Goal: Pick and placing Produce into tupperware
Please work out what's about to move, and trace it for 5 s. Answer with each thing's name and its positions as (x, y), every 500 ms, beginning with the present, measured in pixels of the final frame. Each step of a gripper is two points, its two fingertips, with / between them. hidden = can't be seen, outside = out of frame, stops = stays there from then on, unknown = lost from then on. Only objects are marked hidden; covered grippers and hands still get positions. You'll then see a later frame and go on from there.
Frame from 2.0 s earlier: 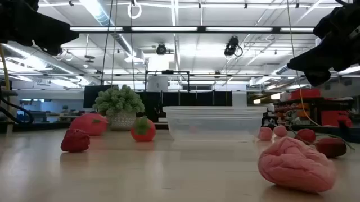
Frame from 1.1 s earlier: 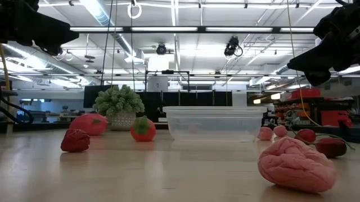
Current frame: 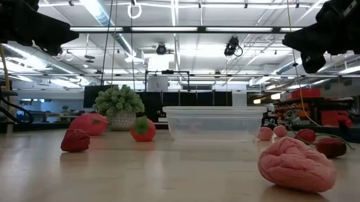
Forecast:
robot's left gripper: (78, 34)/(70, 26) (78, 30)/(70, 24) (79, 29)/(72, 19) (86, 34)/(89, 30) (86, 32)/(89, 28) (87, 31)/(91, 26) (85, 40)/(82, 29) (88, 88)/(83, 89) (95, 113)/(85, 115) (96, 115)/(89, 118) (98, 115)/(93, 116)
robot's right gripper: (284, 39)/(282, 43) (282, 54)/(280, 57) (278, 65)/(277, 68) (275, 75)/(276, 75) (271, 65)/(271, 66) (269, 67)/(272, 72) stops

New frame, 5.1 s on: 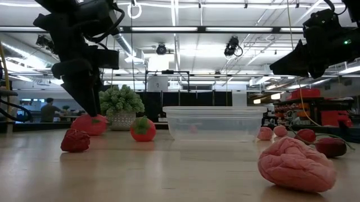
large pink-red toy fruit: (89, 125) (89, 125) (90, 124) (104, 121) (148, 121) (191, 122) (210, 124) stops
robot's left gripper: (99, 115)/(95, 116) (94, 130)/(89, 133) (97, 131)/(94, 133) (114, 122)/(114, 120) (159, 69)/(161, 57) (197, 95)/(204, 89) (200, 105)/(208, 102) (207, 89)/(214, 84) (215, 34)/(222, 28) (179, 24)/(183, 20) outside
robot's right gripper: (269, 68)/(273, 72) (269, 68)/(273, 72) (269, 68)/(273, 72) (269, 68)/(273, 72) (269, 68)/(273, 72) (269, 68)/(273, 72) (271, 72)/(274, 74) (277, 94)/(282, 95) (281, 120)/(286, 121) (282, 134)/(289, 134) (275, 135)/(282, 136)

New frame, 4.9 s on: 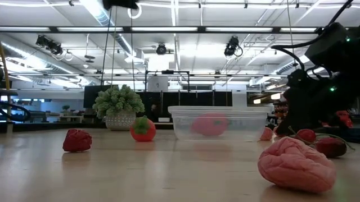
small pink toy berry: (280, 131) (280, 131) (278, 128) (276, 125) (247, 95) (223, 77) (217, 106) (224, 131) stops
robot's left gripper: (137, 7)/(138, 1) outside outside outside outside outside outside outside stops
robot's right gripper: (277, 135)/(284, 136) (273, 137)/(279, 138) (275, 138)/(278, 138) (270, 127)/(273, 128) (245, 80)/(246, 83) (213, 85)/(216, 86) (209, 108)/(212, 111) (205, 103)/(208, 107) (196, 100)/(202, 101) (187, 102)/(193, 104) (187, 123)/(194, 124)

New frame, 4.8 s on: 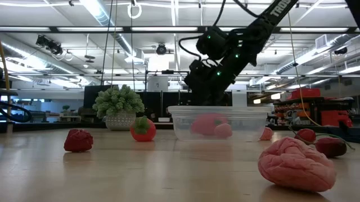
small pink toy berry: (223, 131) (226, 125) (236, 127) (240, 131) stops
small red toy berry: (193, 129) (193, 129) (193, 129) hidden (201, 77) (217, 97) (222, 123) (215, 131) stops
robot's left gripper: outside outside outside outside (87, 0)/outside (81, 11)/(80, 6) (89, 19)/(88, 15) (101, 28)/(101, 25) (115, 36)/(114, 32) (122, 53)/(118, 51) (131, 96)/(125, 98)
robot's right gripper: (187, 115)/(194, 116) (188, 132)/(194, 132) (189, 130)/(193, 130) (185, 114)/(189, 115) (186, 66)/(188, 73) (212, 99)/(215, 101) (219, 122)/(224, 123) (216, 109)/(222, 112) (213, 49)/(216, 57) (219, 41)/(222, 49) (220, 43)/(223, 50)

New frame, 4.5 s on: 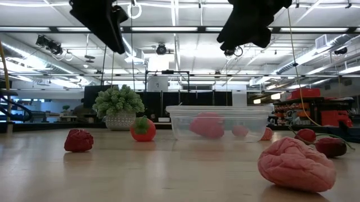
red toy tomato with green leaves: (143, 130) (143, 130) (143, 130) (143, 130) (143, 130) (143, 130) (143, 130) (139, 129) (146, 107) (170, 88) (188, 98)
robot's left gripper: (122, 53)/(118, 51) (131, 96)/(125, 98) (144, 106)/(138, 110) (151, 104)/(144, 107) (151, 105)/(145, 108) (151, 124)/(147, 128) (151, 130)/(146, 134) (153, 130)/(153, 130) (163, 108)/(163, 108) (191, 41)/(191, 41) (199, 86)/(199, 86)
robot's right gripper: (219, 41)/(222, 49) (220, 43)/(223, 50) (219, 43)/(222, 50) (219, 44)/(222, 50) (218, 45)/(222, 50) (220, 47)/(224, 52) (224, 49)/(227, 53) (225, 47)/(228, 52) (229, 42)/(232, 47) (231, 40)/(234, 47) (233, 43)/(236, 49)

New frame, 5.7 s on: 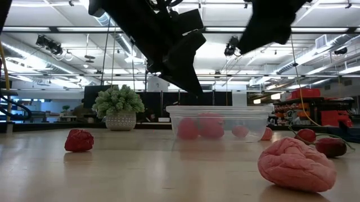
small wrinkled pink toy berry: (265, 134) (265, 134) (265, 134) (265, 134) (265, 134) (265, 134) (267, 133) (274, 124) (254, 105) (232, 115) (210, 124)
robot's left gripper: (198, 93)/(201, 94) (197, 94)/(201, 95) (196, 96)/(200, 97) (196, 95)/(200, 96) (195, 96)/(198, 98) (194, 97)/(197, 98) (194, 97)/(197, 99) (191, 99)/(194, 101) (185, 82)/(187, 83) (155, 32)/(156, 31) (114, 39)/(115, 38)
robot's right gripper: (241, 49)/(243, 54) (286, 103)/(284, 102) (284, 127)/(281, 125) (278, 130)/(276, 129) (273, 142)/(272, 139) (265, 140)/(264, 138) (265, 139)/(264, 138) (281, 133)/(281, 133) (249, 71)/(249, 75) (219, 95)/(220, 99) (248, 73)/(248, 84)

